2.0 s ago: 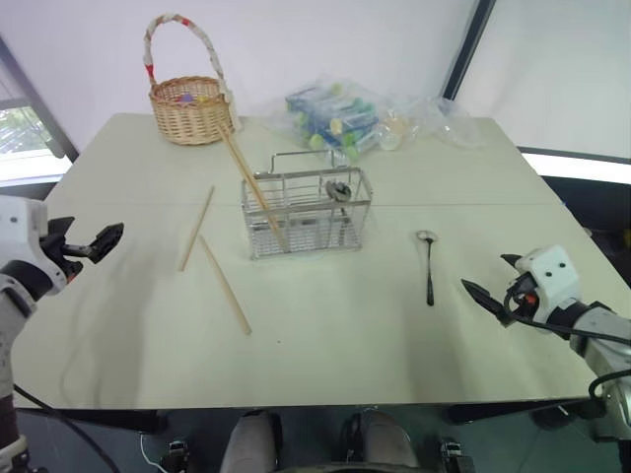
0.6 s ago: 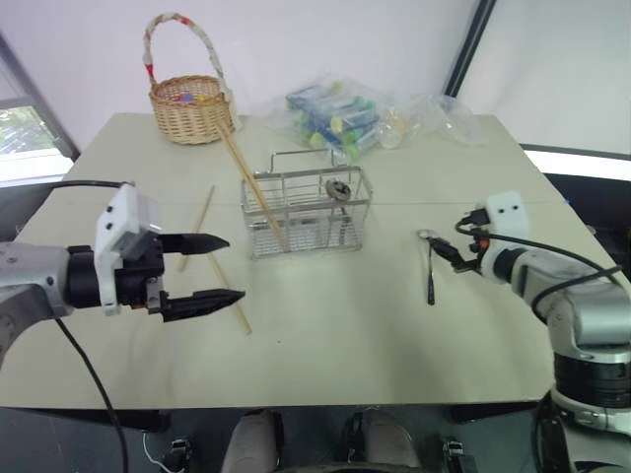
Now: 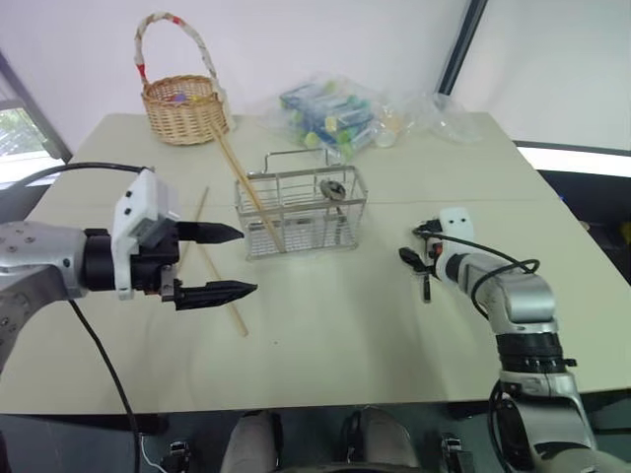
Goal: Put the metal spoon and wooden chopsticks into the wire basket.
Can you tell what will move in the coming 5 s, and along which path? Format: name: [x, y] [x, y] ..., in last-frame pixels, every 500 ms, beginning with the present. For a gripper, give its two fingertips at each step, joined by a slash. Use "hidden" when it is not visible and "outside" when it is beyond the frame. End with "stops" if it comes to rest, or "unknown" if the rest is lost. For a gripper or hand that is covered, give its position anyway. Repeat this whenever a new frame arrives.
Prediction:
metal spoon: [425, 263] [422, 263] [422, 207] [355, 79] [342, 134] [339, 204] stops
wooden chopstick: [192, 230] [192, 230] [186, 231] [188, 231] [188, 231] [189, 230] [192, 229] [194, 228] [194, 228] [188, 228] [186, 119]
left gripper: [245, 236]/[258, 286] [248, 228]/[263, 281] [244, 209]/[262, 257] [238, 193]/[262, 239] [223, 186]/[252, 232] [210, 174]/[242, 215] [177, 181]/[214, 203] [153, 197]/[195, 202] [177, 220]/[215, 223] [187, 218]/[194, 219] [178, 91]/[185, 92]
right gripper: [415, 231]/[399, 250] [408, 235]/[404, 239] [412, 182]/[404, 185] [345, 38]/[335, 39] [344, 81]/[327, 83] [378, 89]/[335, 101] [383, 154]/[355, 187] [388, 207]/[372, 258] [398, 210]/[377, 258] [399, 215]/[379, 263] [403, 214]/[381, 259]

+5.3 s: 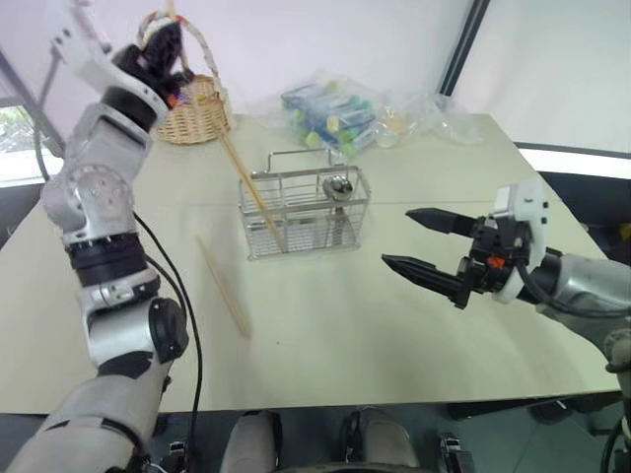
wooden chopstick: [184, 61] [246, 89] [285, 134] [298, 169] [298, 169] [301, 172] stops
wooden chopstick: [224, 285] [227, 284] [227, 284] [227, 284] [227, 284] [230, 283] [227, 285] [194, 204] [225, 88] [268, 89] [292, 157]
left gripper: [173, 24]/[180, 24] [244, 78]/[250, 78] [261, 94]/[286, 93] [214, 127]/[256, 129] [155, 186]/[198, 195] [182, 221]/[216, 227] [208, 244]/[225, 246] [178, 168]/[185, 170] [190, 37]/[198, 38] [248, 43]/[255, 44] [285, 81]/[307, 84]
right gripper: [404, 213]/[382, 256] [415, 208]/[387, 247] [420, 203]/[391, 239] [416, 199]/[388, 235] [406, 197]/[379, 236] [402, 206]/[376, 243] [403, 209]/[375, 246] [408, 205]/[380, 242] [408, 205]/[380, 241] [414, 205]/[384, 239] [420, 205]/[388, 236]

